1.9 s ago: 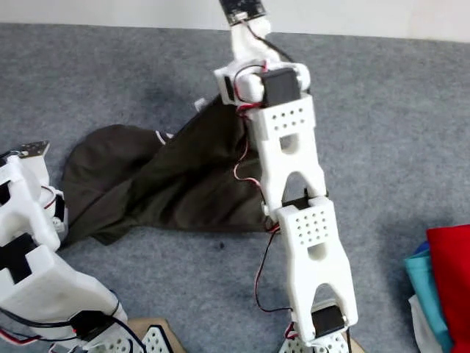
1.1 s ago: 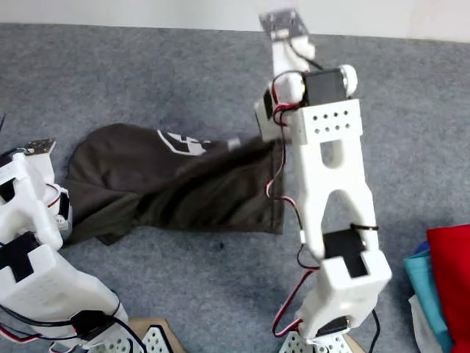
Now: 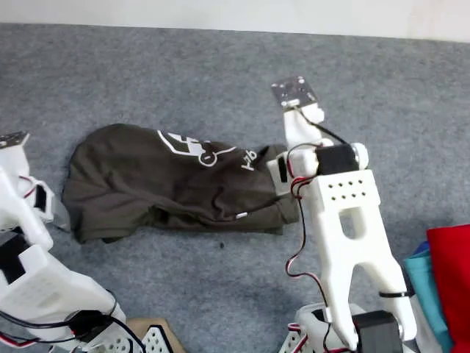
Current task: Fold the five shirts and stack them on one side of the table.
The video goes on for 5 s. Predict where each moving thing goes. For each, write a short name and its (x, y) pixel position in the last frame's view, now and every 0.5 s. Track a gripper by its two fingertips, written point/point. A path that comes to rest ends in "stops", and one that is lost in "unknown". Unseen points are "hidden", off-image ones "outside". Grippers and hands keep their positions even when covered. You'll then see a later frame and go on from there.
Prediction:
dark brown printed T-shirt: (173, 185) (173, 184) (174, 183) (174, 183) (175, 182) (178, 177) stops
left gripper: (70, 232)/(47, 232) (86, 199)/(63, 199) (101, 167)/(79, 165) (108, 155)/(86, 152) (106, 156)/(84, 154) (105, 156)/(84, 154) (103, 160)/(79, 158) (102, 183)/(70, 183) (100, 213)/(70, 214) (87, 222)/(72, 223) (80, 211)/(75, 212)
right gripper: (289, 196)/(295, 195) (280, 178)/(293, 177) (271, 160)/(291, 159) (270, 157)/(282, 156) (286, 156)/(293, 156) (299, 149)/(306, 149) (304, 142)/(315, 144) (293, 149)/(312, 149) (285, 178)/(304, 177) (284, 194)/(299, 193) (282, 198)/(293, 197)

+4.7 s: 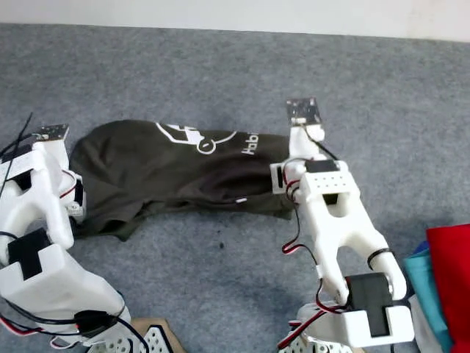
dark brown printed T-shirt: (175, 174) (180, 172) (184, 171) stops
left gripper: (79, 223)/(73, 224) (81, 203)/(75, 204) (82, 184)/(77, 184) (97, 168)/(85, 165) (108, 154)/(89, 151) (97, 149)/(79, 150) (73, 149)/(66, 152) (81, 166)/(69, 169) (88, 183)/(73, 186) (91, 193)/(76, 195) (89, 193)/(78, 194)
right gripper: (284, 196)/(297, 194) (280, 200)/(291, 198) (275, 204)/(285, 202) (273, 204)/(283, 202) (271, 205)/(281, 203) (269, 208)/(278, 205) stops

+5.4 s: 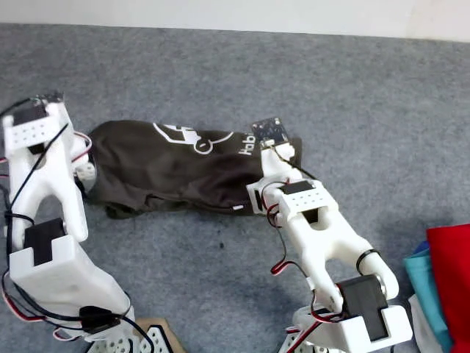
dark brown printed T-shirt: (184, 170) (187, 166) (190, 165) stops
left gripper: (87, 193)/(80, 193) (78, 162)/(73, 164) (101, 152)/(95, 152) (108, 141)/(91, 144) (119, 150)/(89, 153) (122, 184)/(107, 184) (127, 180)/(120, 180) (133, 152)/(127, 154) (138, 162)/(127, 164) (138, 183)/(129, 183) (139, 176)/(132, 176)

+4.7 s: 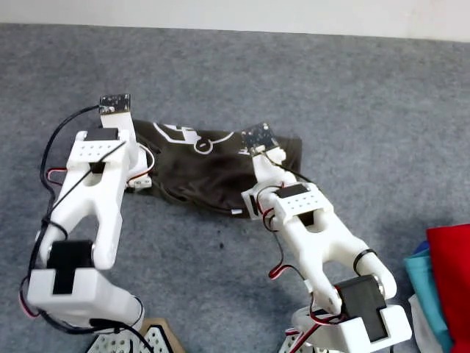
dark brown printed T-shirt: (193, 165) (193, 163) (193, 163) (193, 163) (193, 164) (193, 164) (193, 166) (197, 166) (207, 163) (218, 160) (211, 156)
left gripper: (138, 191)/(129, 191) (140, 165)/(134, 166) (140, 153)/(133, 154) (139, 149)/(133, 150) (139, 155)/(132, 155) (138, 155)/(131, 156) (134, 155)/(127, 156) (129, 156)/(121, 158) (116, 157)/(105, 162) (104, 158)/(89, 167) (96, 158)/(79, 169)
right gripper: (262, 214)/(272, 211) (262, 214)/(272, 211) (262, 214)/(272, 211) (265, 214)/(276, 211) (275, 215)/(295, 211) (269, 208)/(292, 206) (265, 196)/(282, 195) (274, 190)/(283, 190) (283, 173)/(290, 173) (291, 155)/(298, 156) (252, 152)/(258, 151)

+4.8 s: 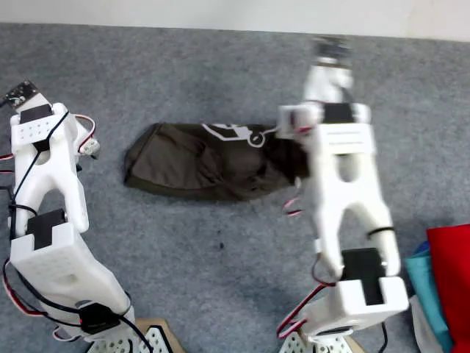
dark brown printed T-shirt: (225, 159) (189, 153) (187, 158) (189, 159) (189, 159) (189, 159) (189, 159) (188, 159) (186, 159) stops
left gripper: (96, 158)/(79, 169) (95, 159)/(79, 170) (95, 159)/(79, 170) (125, 154)/(107, 161) (157, 155)/(137, 157) (182, 166)/(163, 164) (192, 181)/(177, 176) (178, 188)/(170, 184) (159, 186)/(154, 183) (140, 178)/(136, 175) (133, 192)/(124, 184)
right gripper: (296, 145)/(303, 146) (185, 162)/(191, 159) (171, 182)/(179, 177) (227, 195)/(243, 190) (261, 206)/(282, 201) (261, 211)/(283, 206) stops

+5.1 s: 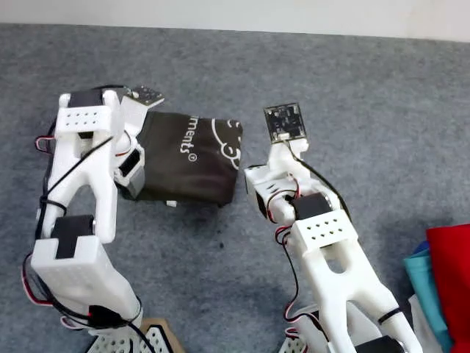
dark brown printed T-shirt: (182, 158) (182, 158) (182, 160) (179, 168) (178, 167) (178, 166) (178, 166) (177, 165) (232, 145) (323, 140) (412, 151)
left gripper: (134, 197)/(123, 188) (144, 155)/(125, 153) (162, 180)/(156, 177) (159, 194)/(154, 190) (148, 165)/(136, 163) (139, 160)/(124, 160) (129, 161)/(115, 162) (128, 161)/(113, 163) (124, 156)/(110, 160) stops
right gripper: (261, 212)/(283, 207) (261, 212)/(283, 207) (258, 213)/(281, 207) (252, 210)/(278, 207) (230, 186)/(255, 185) (221, 179)/(241, 178) (215, 176)/(230, 176) (216, 175)/(222, 175) (261, 151)/(268, 152) (335, 147)/(341, 150) (404, 163)/(409, 167)

